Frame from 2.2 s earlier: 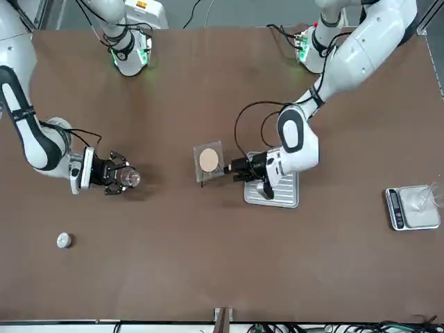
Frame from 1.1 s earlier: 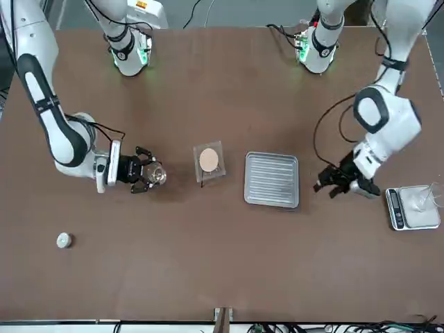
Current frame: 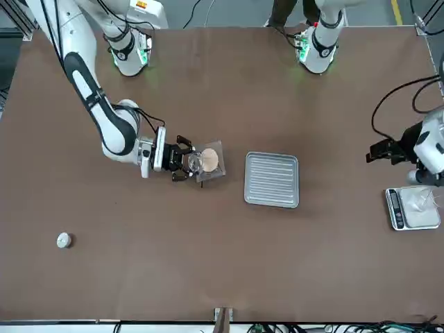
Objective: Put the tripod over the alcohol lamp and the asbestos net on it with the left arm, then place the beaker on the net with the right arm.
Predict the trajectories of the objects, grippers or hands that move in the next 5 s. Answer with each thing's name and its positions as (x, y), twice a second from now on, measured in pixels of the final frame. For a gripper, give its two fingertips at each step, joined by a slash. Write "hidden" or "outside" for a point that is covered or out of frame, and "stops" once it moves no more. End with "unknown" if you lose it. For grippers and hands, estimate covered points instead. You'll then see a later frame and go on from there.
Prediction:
small glass beaker: (197, 162) (201, 160) stops
left gripper: (200, 153)/(197, 173) (204, 150)/(202, 170) (209, 148)/(206, 167) (209, 148)/(207, 167) (209, 149)/(207, 168) (208, 148)/(205, 170) (208, 146)/(203, 175) (207, 145)/(201, 176) (201, 145)/(196, 175) (193, 144)/(187, 173) (179, 150)/(171, 179)
right gripper: (366, 159)/(391, 163) (369, 154)/(396, 156) (373, 149)/(400, 149) (374, 149)/(402, 147) (376, 149)/(403, 147) (378, 149)/(405, 147) stops

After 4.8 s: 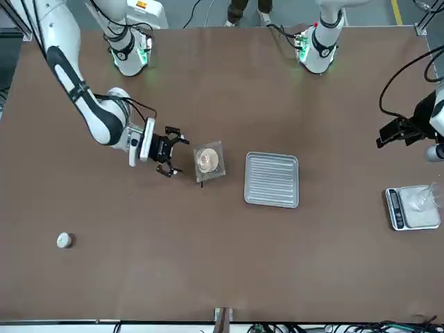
left gripper: (189, 143)/(182, 171) (163, 161)/(153, 190) (152, 171)/(139, 201) (151, 173)/(137, 203) (136, 186)/(119, 217) (123, 197)/(104, 226) (112, 206)/(90, 231) (106, 202)/(84, 223) (101, 198)/(77, 214) (98, 194)/(74, 207) (87, 187)/(60, 200)

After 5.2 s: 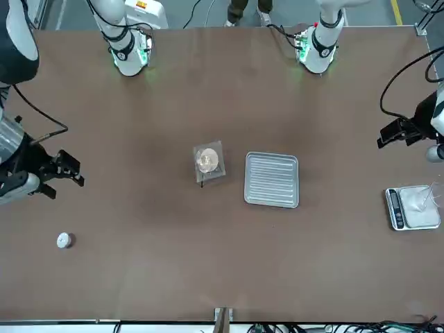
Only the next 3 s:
left gripper: (83, 184)/(55, 197) (72, 182)/(44, 192) (62, 181)/(33, 186) (61, 165)/(30, 168) (66, 154)/(35, 155) stops

